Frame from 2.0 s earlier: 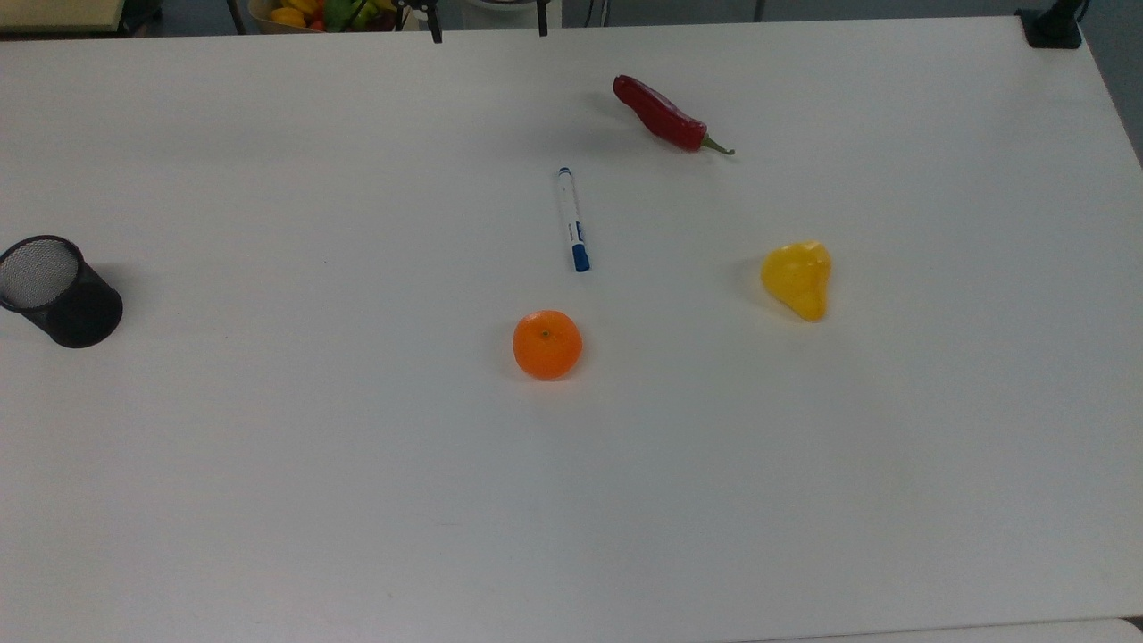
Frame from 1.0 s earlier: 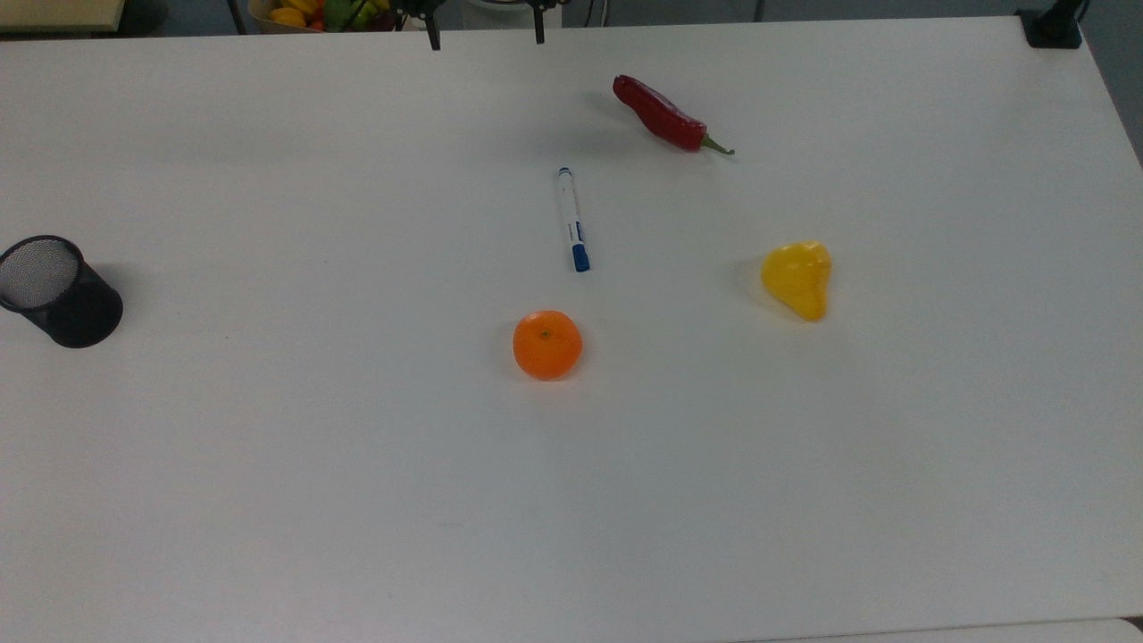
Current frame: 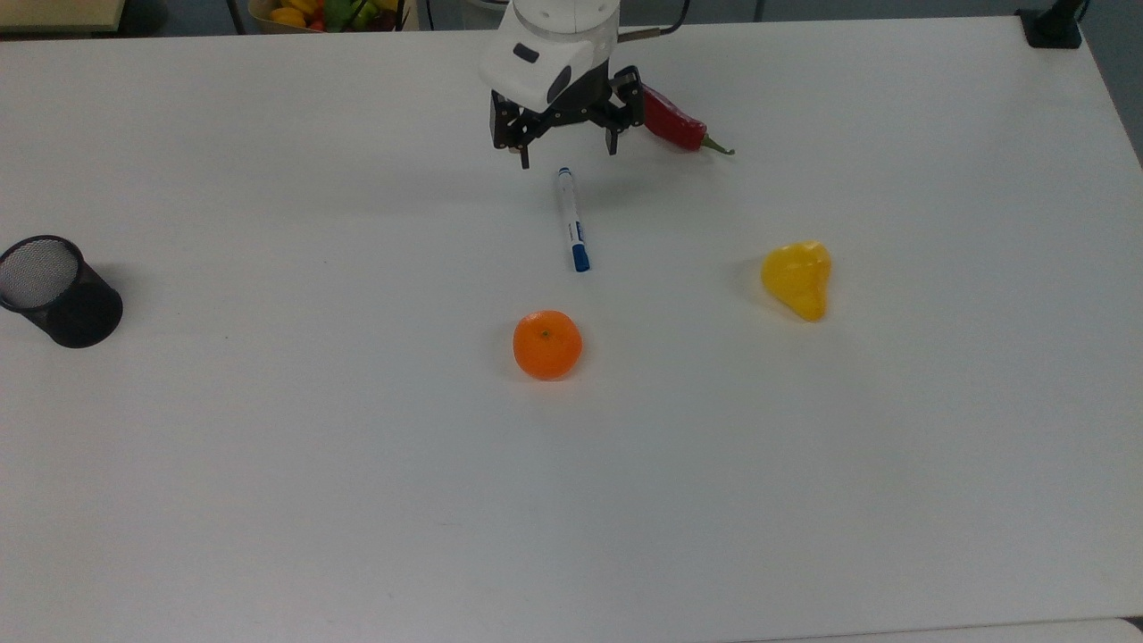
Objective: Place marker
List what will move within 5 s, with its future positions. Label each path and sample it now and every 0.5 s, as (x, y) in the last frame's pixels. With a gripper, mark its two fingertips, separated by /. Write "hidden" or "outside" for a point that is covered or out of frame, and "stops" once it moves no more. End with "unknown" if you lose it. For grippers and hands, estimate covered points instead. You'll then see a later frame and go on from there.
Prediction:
white marker with blue cap: (573, 220) (573, 220) (573, 220) (573, 220) (573, 220) (575, 219) (569, 213) (535, 176) (472, 127) (392, 110) (243, 120)
gripper: (530, 167)/(609, 155) (543, 206)/(618, 195) (547, 219)/(610, 210) (553, 229)/(599, 221) (562, 230)/(591, 226) (570, 229)/(582, 227) (564, 228)/(576, 226) (529, 187)/(544, 186) (471, 135)/(487, 135) (397, 109)/(414, 110) (245, 126)/(262, 129)

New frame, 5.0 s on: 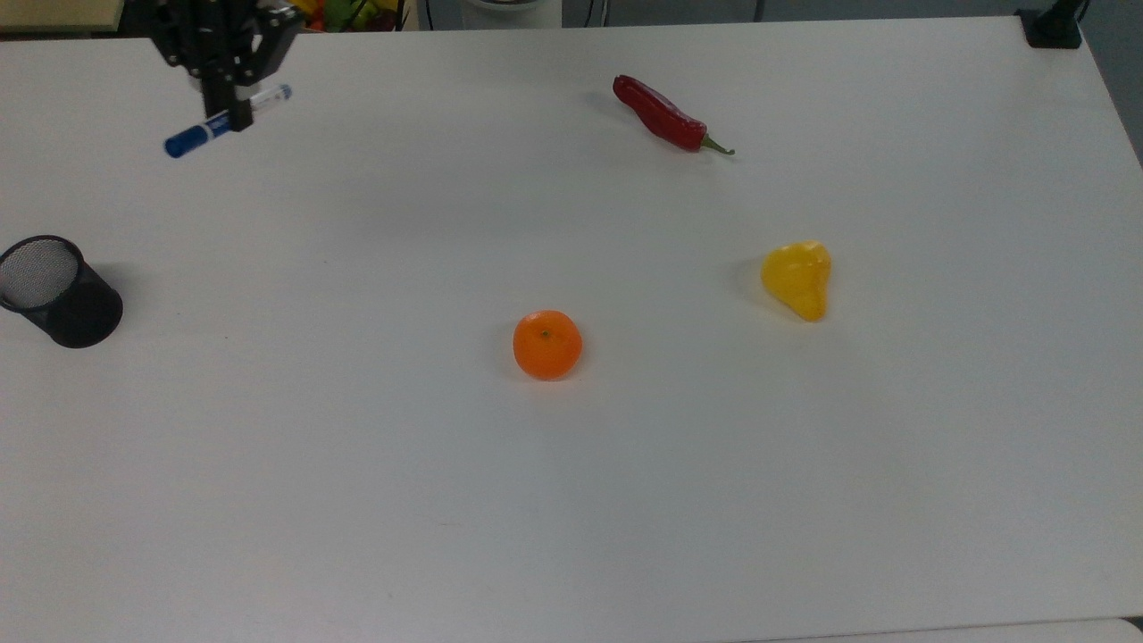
white marker with blue cap: (227, 121) (86, 160) (17, 190) (6, 206) (9, 245) (14, 265) (36, 287) (47, 292) stops
gripper: (230, 127)/(247, 131) (80, 165)/(95, 172) outside outside outside outside outside/(17, 304) outside/(28, 306) outside/(23, 239) (98, 42)/(173, 74) outside

